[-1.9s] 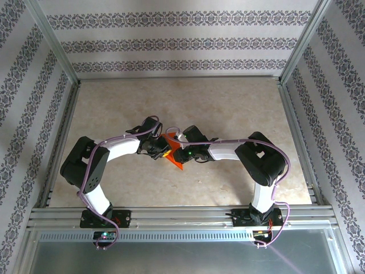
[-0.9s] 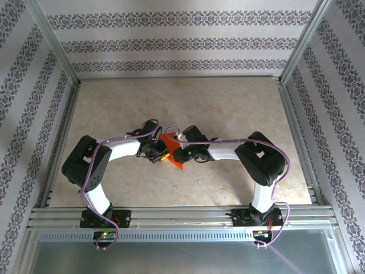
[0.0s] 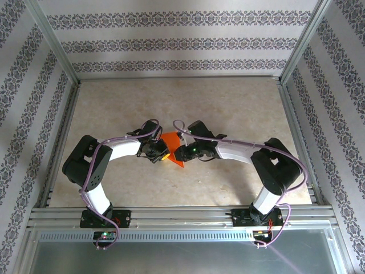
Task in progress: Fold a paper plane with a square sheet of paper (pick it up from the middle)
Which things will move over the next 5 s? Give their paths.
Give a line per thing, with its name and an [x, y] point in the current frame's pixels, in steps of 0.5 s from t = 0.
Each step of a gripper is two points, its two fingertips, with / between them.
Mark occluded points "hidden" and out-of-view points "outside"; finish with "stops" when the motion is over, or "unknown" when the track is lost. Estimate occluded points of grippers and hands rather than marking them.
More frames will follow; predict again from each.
robot's left gripper: [167, 156]/[168, 155] [167, 156]/[168, 155] [167, 156]/[168, 155] [167, 156]/[168, 155] [167, 156]/[168, 155] [167, 156]/[168, 155] [169, 154]/[170, 154] [176, 155]/[177, 155] [173, 157]/[174, 156] [163, 150]/[164, 150] [156, 139]/[157, 138]
robot's right gripper: [175, 157]/[177, 156] [175, 163]/[177, 163] [176, 164]/[178, 163] [177, 164]/[178, 164] [181, 169]/[183, 169] [180, 163]/[181, 163] [180, 164]/[180, 164] [180, 164]/[181, 163] stops

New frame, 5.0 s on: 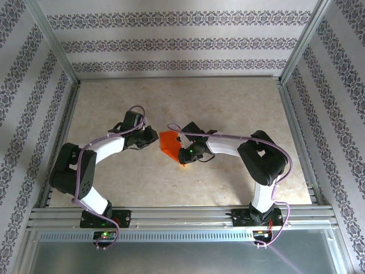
robot's left gripper: [157, 139]/[158, 138] [169, 149]/[169, 148] [168, 149]/[169, 149] [168, 149]/[168, 149] [168, 149]/[168, 149] [169, 144]/[171, 143] [156, 149]/[163, 143] [159, 151]/[164, 145] [163, 149]/[166, 145] [164, 148]/[167, 145] [166, 147]/[168, 145]
robot's right gripper: [181, 161]/[182, 161] [181, 158]/[182, 158] [176, 154]/[177, 154] [174, 153]/[175, 153] [181, 159]/[182, 159] [186, 153]/[189, 152] [175, 145]/[178, 144] [175, 146]/[178, 147] stops

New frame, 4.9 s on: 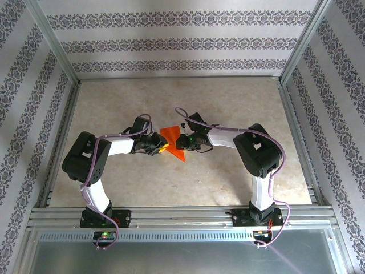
robot's left gripper: [166, 147]/[168, 145] [168, 145]/[168, 145] [169, 140]/[169, 140] [168, 141]/[169, 141] [168, 141]/[169, 141] [166, 142]/[168, 140] [156, 137]/[161, 133] [162, 144]/[165, 141] [166, 145]/[169, 143] [168, 146]/[171, 143] [171, 144]/[175, 141]

